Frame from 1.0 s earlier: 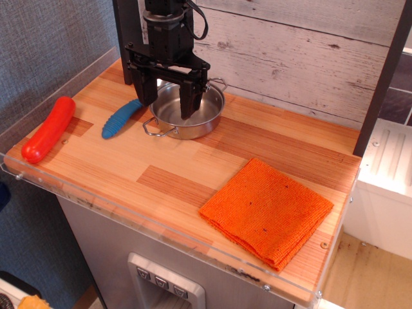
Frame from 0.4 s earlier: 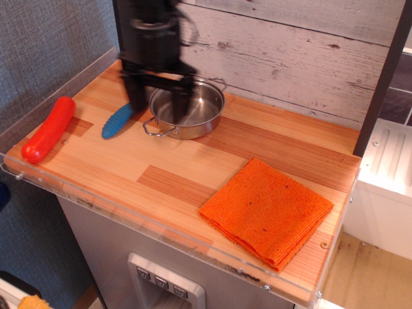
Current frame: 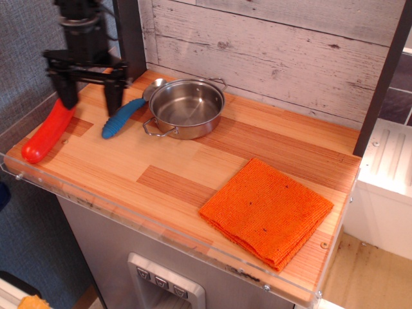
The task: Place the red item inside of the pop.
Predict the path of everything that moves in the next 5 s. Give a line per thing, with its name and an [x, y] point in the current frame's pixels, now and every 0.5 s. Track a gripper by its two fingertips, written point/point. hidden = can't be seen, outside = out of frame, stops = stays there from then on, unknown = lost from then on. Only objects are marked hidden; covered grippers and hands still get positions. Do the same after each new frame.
red toy sausage: [51, 129] [51, 129] [51, 129] [61, 129] [70, 130] [65, 102] [133, 75] [164, 85] [190, 97] [193, 96] [194, 95]
black robot gripper: [70, 108]/[113, 115] [49, 120]/[90, 126] [37, 125]/[77, 131] [42, 137]/[82, 145] [55, 141]/[82, 149] [51, 115]/[80, 120] [118, 84]/[147, 90] [148, 88]/[177, 95] [164, 98]/[200, 108] [149, 105]/[187, 116] [135, 117]/[173, 131]

